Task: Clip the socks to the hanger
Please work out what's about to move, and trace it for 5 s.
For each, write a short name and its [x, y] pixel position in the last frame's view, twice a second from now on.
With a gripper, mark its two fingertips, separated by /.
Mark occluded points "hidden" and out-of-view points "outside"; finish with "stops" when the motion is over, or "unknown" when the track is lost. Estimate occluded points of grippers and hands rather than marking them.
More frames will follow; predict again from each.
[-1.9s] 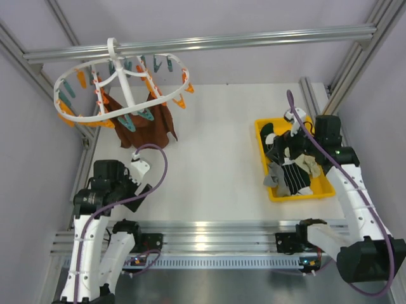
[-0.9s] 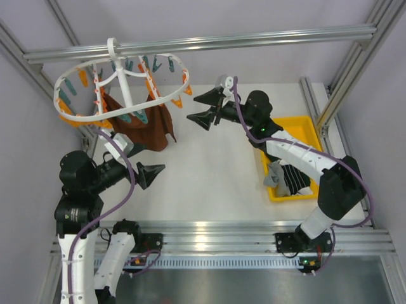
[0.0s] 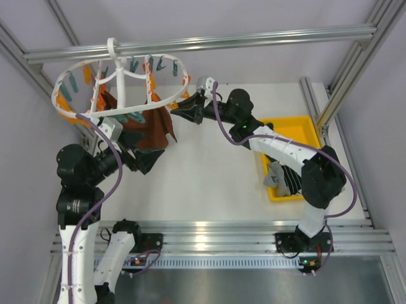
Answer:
robot's left gripper: [146, 133]/[163, 147] [142, 131]/[156, 135] [146, 120]/[158, 118] [148, 115]/[158, 114] [152, 116]/[161, 115] [152, 114]/[162, 112] [152, 113]/[162, 111] [159, 110]/[159, 110] stops
robot's right gripper: [171, 109]/[172, 107] [159, 120]/[160, 117] [157, 122]/[158, 120] [155, 122]/[156, 119] [156, 120]/[157, 118] [158, 119]/[159, 117] [157, 120]/[158, 118] [158, 119]/[159, 116] [160, 137]/[166, 121] [216, 148]/[225, 129] [281, 158]/[291, 149]

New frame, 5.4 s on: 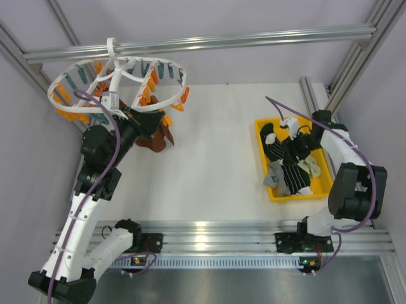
grey sock: [281, 182] [281, 182] [281, 181] [288, 164] [284, 145] [281, 148] [283, 145] [282, 145] [280, 146] [279, 146] [278, 136]
robot's right gripper: [284, 163]/[292, 156] [285, 182]/[289, 175] [280, 182]/[284, 177] [290, 173]/[290, 173] [286, 140]/[286, 140] [283, 144]/[284, 144] [292, 144]/[304, 145] [286, 140]/[292, 126] [279, 152]/[279, 138] [277, 152]/[276, 145] [283, 138]/[283, 137]

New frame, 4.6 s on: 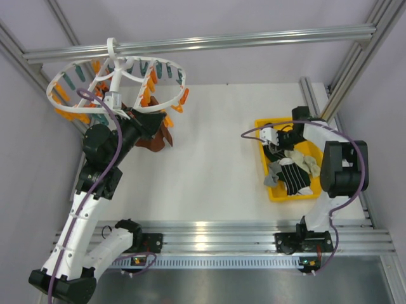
grey sock: [279, 146] [278, 133] [225, 130] [192, 132] [181, 137] [178, 138] [175, 137] [177, 134] [177, 134] [177, 130] [175, 130]
robot's right gripper: [275, 149]/[275, 147] [283, 128]/[283, 127] [230, 125]/[230, 124] [193, 127]/[193, 126] [184, 132]/[184, 131] [179, 132]/[179, 131] [177, 130]/[178, 129] [175, 127]/[175, 126] [175, 126]/[175, 126] [173, 121]/[173, 120] [173, 122]/[173, 121]

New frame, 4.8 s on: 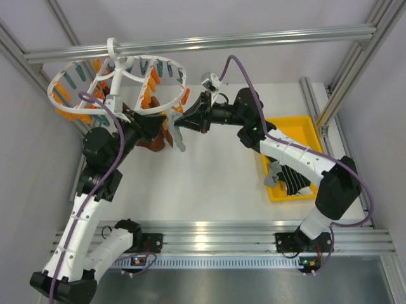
grey sock: [176, 130] [173, 131] [167, 132] [160, 132] [160, 130] [161, 129] [162, 128] [162, 129] [155, 132] [138, 138] [138, 133]
robot's left gripper: [161, 115]/[164, 115] [157, 116]/[166, 117] [155, 116]/[166, 119] [143, 113]/[154, 113] [138, 113]/[148, 112] [135, 113]/[146, 113] [135, 113]/[146, 113] [136, 114]/[147, 113] [126, 115]/[140, 114] [110, 123]/[128, 121] [120, 127]/[136, 128]
robot's right gripper: [173, 122]/[173, 121] [172, 122]/[172, 122] [167, 129]/[167, 128] [157, 149]/[158, 139] [196, 123]/[199, 112] [183, 112]/[186, 103] [171, 117]/[172, 106] [171, 113]/[171, 112] [160, 121]/[160, 119] [155, 126]/[156, 124] [151, 129]/[151, 127]

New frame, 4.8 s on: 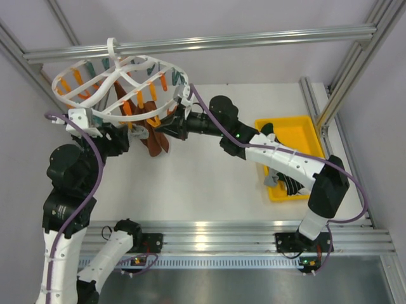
grey sock: [138, 133] hidden hidden hidden hidden hidden hidden hidden hidden hidden [149, 129]
robot's left gripper: [107, 126]/[125, 125] [137, 124]/[150, 127] [143, 124]/[155, 124] [140, 122]/[151, 121] [143, 121]/[154, 120] [144, 120]/[154, 117] [147, 120]/[154, 117] [151, 120]/[151, 120] [151, 117]/[151, 117] [150, 117]/[150, 117] [146, 120]/[146, 120]
robot's right gripper: [155, 127]/[155, 125] [146, 130]/[146, 128] [151, 129]/[151, 127] [151, 128]/[152, 126] [151, 127]/[152, 125] [151, 125]/[152, 123] [151, 125]/[153, 123] [150, 135]/[155, 123] [177, 140]/[183, 124] [198, 127]/[204, 114] [200, 76]/[202, 73]

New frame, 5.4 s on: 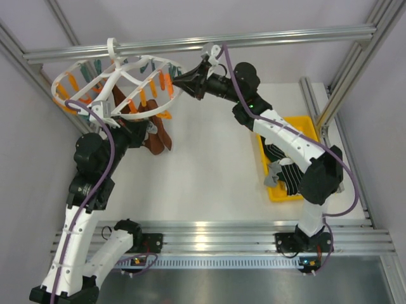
robot's left gripper: [146, 120]/[146, 120] [147, 120]/[147, 120] [148, 121]/[148, 121] [150, 122]/[150, 122] [151, 122]/[151, 122] [154, 126]/[160, 128] [144, 121]/[155, 121] [144, 120]/[156, 119] [145, 118]/[155, 116] [148, 117]/[154, 115] [150, 118]/[155, 117]
robot's right gripper: [172, 81]/[173, 79] [176, 88]/[179, 82] [180, 126]/[181, 113] [161, 132]/[163, 118] [156, 118]/[157, 114] [153, 124]/[154, 121] [154, 123]/[155, 120] [151, 124]/[152, 122] [150, 123]/[151, 120] [151, 122]/[152, 120] [153, 134]/[156, 123]

